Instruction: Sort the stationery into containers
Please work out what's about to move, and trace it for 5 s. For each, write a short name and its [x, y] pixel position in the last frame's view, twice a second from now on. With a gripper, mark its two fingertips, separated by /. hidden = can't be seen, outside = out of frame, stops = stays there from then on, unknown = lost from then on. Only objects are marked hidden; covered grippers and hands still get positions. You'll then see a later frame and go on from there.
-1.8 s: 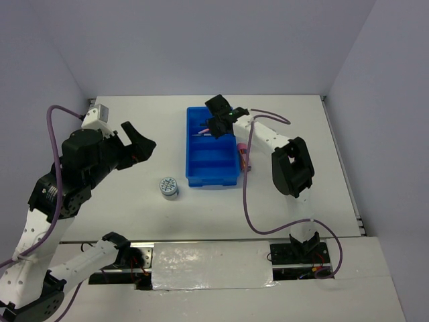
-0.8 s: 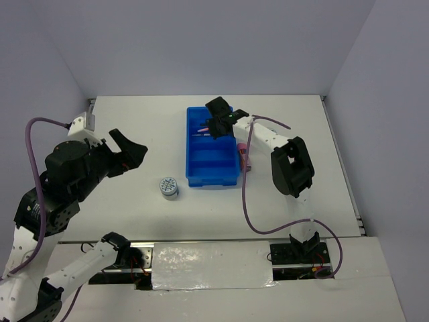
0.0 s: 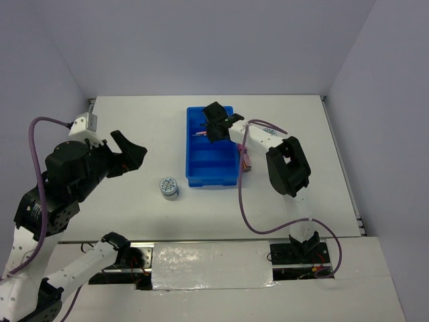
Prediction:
pink pen: [206, 133] hidden hidden hidden hidden hidden hidden hidden hidden [200, 142] [200, 142]
round jar with blue patterned lid: [169, 188] [169, 188] [169, 188] [169, 188] [167, 188] [177, 160] [195, 147] [201, 150] [199, 150] [202, 151] [203, 152]
robot's left gripper: [122, 154]/[146, 147] [121, 153]/[146, 147] [143, 167]/[168, 163] [153, 176]/[176, 174] [155, 187]/[177, 184] [156, 172]/[175, 168] [199, 142]/[215, 141] [195, 148]/[212, 149] [193, 150]/[209, 151] [193, 144]/[214, 145] [187, 132]/[209, 131]
robot's right gripper: [209, 130]/[209, 134] [205, 122]/[209, 132] [236, 88]/[257, 101] [258, 140]/[282, 145] [257, 140]/[282, 143] [259, 137]/[283, 140] [261, 136]/[285, 139] [259, 137]/[282, 141] [258, 140]/[281, 144] [260, 145]/[283, 149] [259, 126]/[280, 130]

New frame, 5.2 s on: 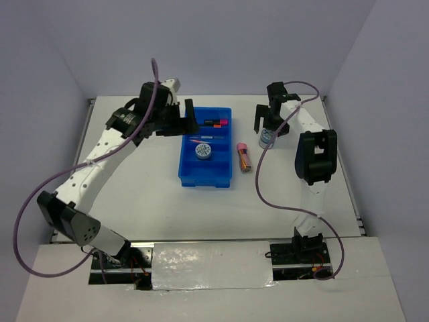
round jar with blue patterned lid: [267, 138] [268, 140] [248, 142] [223, 150] stops
tube with pink cap: [244, 158] [244, 158] [244, 158] [244, 158] [244, 158] [244, 158] [244, 158] [244, 158] [244, 157] [246, 150] [253, 136]
robot's left gripper: [175, 131]/[199, 129] [154, 146]/[178, 144] [142, 149]/[166, 143] [145, 150]/[168, 145] [146, 154]/[169, 149] [147, 153]/[170, 149] [147, 154]/[170, 150] [143, 157]/[167, 152] [144, 159]/[167, 155] [145, 167]/[168, 163] [144, 166]/[167, 162]
robot's right gripper: [259, 132]/[279, 135] [262, 136]/[278, 139] [220, 132]/[234, 131] [215, 149]/[229, 148] [218, 148]/[233, 147] [219, 149]/[234, 146] [211, 143]/[232, 139] [246, 147]/[261, 148] [243, 161]/[256, 160] [243, 156]/[255, 155] [253, 143]/[266, 143]

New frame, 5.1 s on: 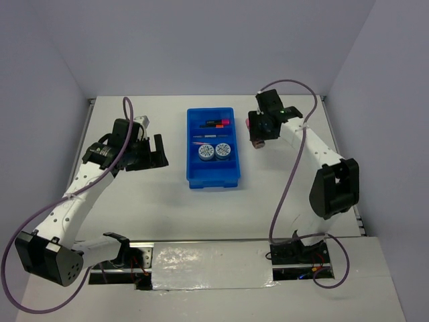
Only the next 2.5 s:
tube with pink cap: [255, 134] [217, 147] [207, 164] [208, 174] stops
robot's left gripper: [144, 166]/[167, 162] [143, 165]/[166, 162] [140, 166]/[163, 164] [138, 167]/[161, 164] [104, 146]/[131, 139] [77, 157]/[106, 144]
robot's right gripper: [252, 139]/[264, 138] [217, 165]/[224, 155] [216, 169]/[221, 158] [214, 174]/[222, 154] [241, 124]/[267, 117] [316, 146]/[347, 152]

